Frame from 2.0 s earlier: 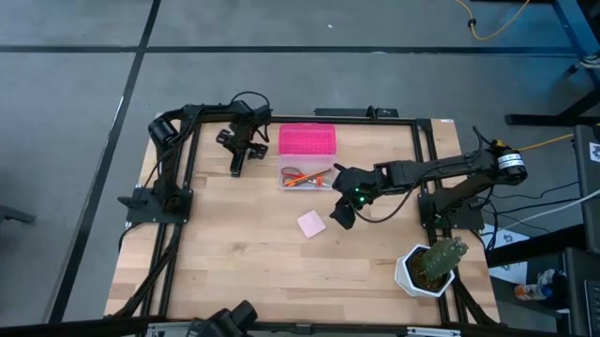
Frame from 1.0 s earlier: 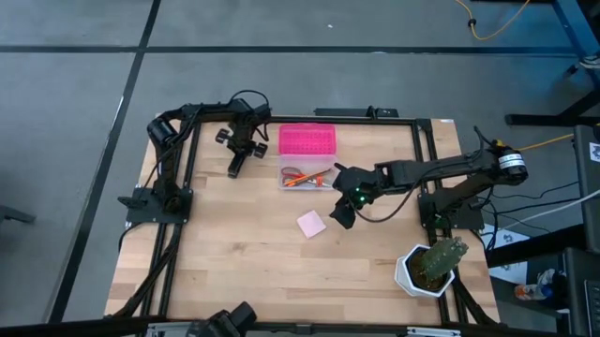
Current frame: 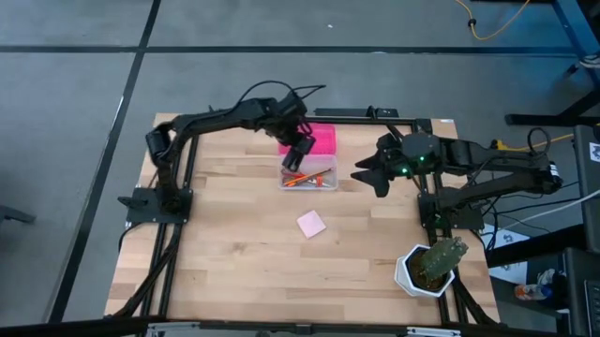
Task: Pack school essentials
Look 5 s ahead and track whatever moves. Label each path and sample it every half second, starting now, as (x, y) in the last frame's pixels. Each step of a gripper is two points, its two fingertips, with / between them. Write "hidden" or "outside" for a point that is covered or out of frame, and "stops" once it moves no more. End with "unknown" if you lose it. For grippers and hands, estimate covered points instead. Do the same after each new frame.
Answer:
black stapler: (294, 157) (297, 158) (296, 164) (296, 168) stops
robot's left gripper: (298, 145)/(303, 148) (306, 152)/(309, 156) (305, 158)/(307, 163) (305, 161)/(307, 167) (304, 160)/(308, 167) (305, 162)/(309, 169) (291, 179)/(296, 187) (266, 220)/(270, 229) (239, 226)/(243, 235) (268, 226)/(272, 233) (277, 217)/(283, 223)
robot's right gripper: (352, 176)/(356, 166) (362, 173)/(365, 164) (368, 169)/(370, 160) (367, 168)/(370, 158) (368, 168)/(370, 158) (368, 169)/(370, 159) (369, 172)/(372, 163) (374, 183)/(378, 173) (358, 199)/(363, 188) (338, 225)/(342, 213) (319, 228)/(324, 215)

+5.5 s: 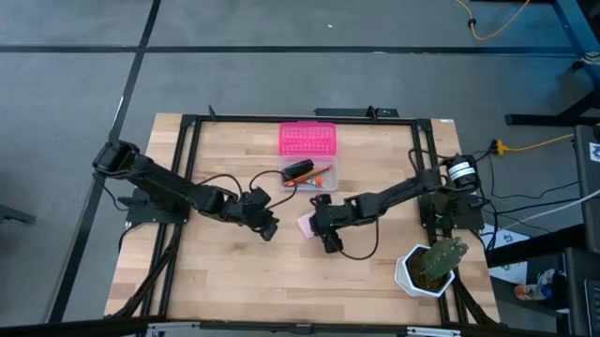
pink sticky note pad: (311, 224) (309, 224) (307, 224) (307, 224) (306, 224) (306, 225) (305, 226) (303, 226) (302, 226) (300, 229) (297, 229)
robot's left gripper: (274, 214)/(280, 220) (273, 220)/(278, 227) (272, 221)/(277, 228) (272, 222)/(277, 228) (270, 225)/(275, 232) (269, 217)/(273, 224) stops
robot's right gripper: (313, 234)/(311, 220) (314, 232)/(308, 219) (306, 231)/(308, 218) (293, 230)/(298, 217) (302, 225)/(301, 211) (303, 219)/(302, 205) (306, 227)/(304, 214) (297, 226)/(296, 212) (304, 231)/(302, 217) (306, 236)/(303, 222) (304, 231)/(304, 223)

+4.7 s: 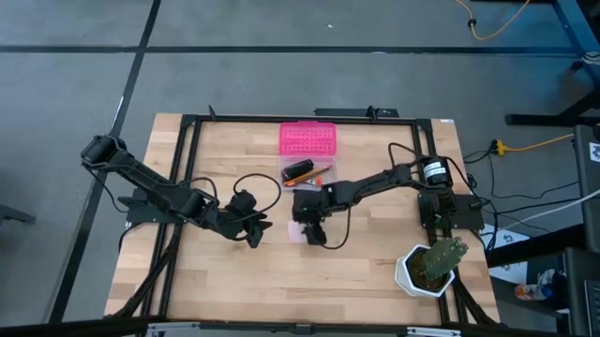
pink sticky note pad: (299, 230) (296, 229) (294, 227) (295, 194) (317, 172) (324, 169) stops
robot's left gripper: (268, 217)/(272, 224) (268, 217)/(272, 224) (267, 218)/(272, 225) (267, 221)/(271, 227) (267, 220)/(271, 227) (267, 220)/(271, 227) (267, 219)/(271, 226) (267, 219)/(271, 226) (267, 205)/(270, 214) (262, 183)/(263, 193) (246, 184)/(246, 193)
robot's right gripper: (306, 236)/(304, 223) (303, 227)/(303, 224) (296, 218)/(296, 218) (297, 186)/(297, 186) (319, 163)/(319, 163) (322, 163)/(324, 158) (338, 155)/(341, 149) (360, 148)/(362, 140) (389, 160)/(390, 152) (374, 180)/(374, 175) (376, 176)/(376, 171)

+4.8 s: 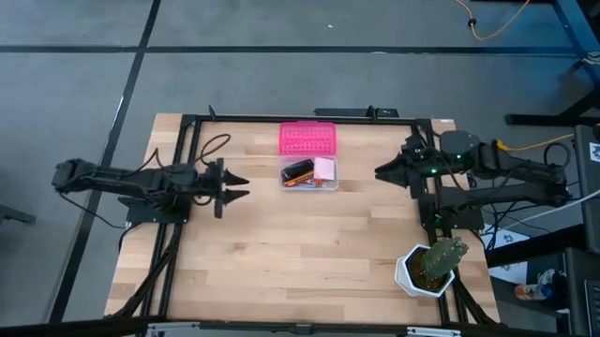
robot's left gripper: (251, 183)/(251, 192) (243, 186)/(241, 195) stops
robot's right gripper: (376, 177)/(375, 172) (376, 176)/(376, 171) (376, 176)/(376, 171) (376, 178)/(375, 171) (377, 200)/(375, 192) (388, 201)/(385, 192) (381, 206)/(379, 197) stops

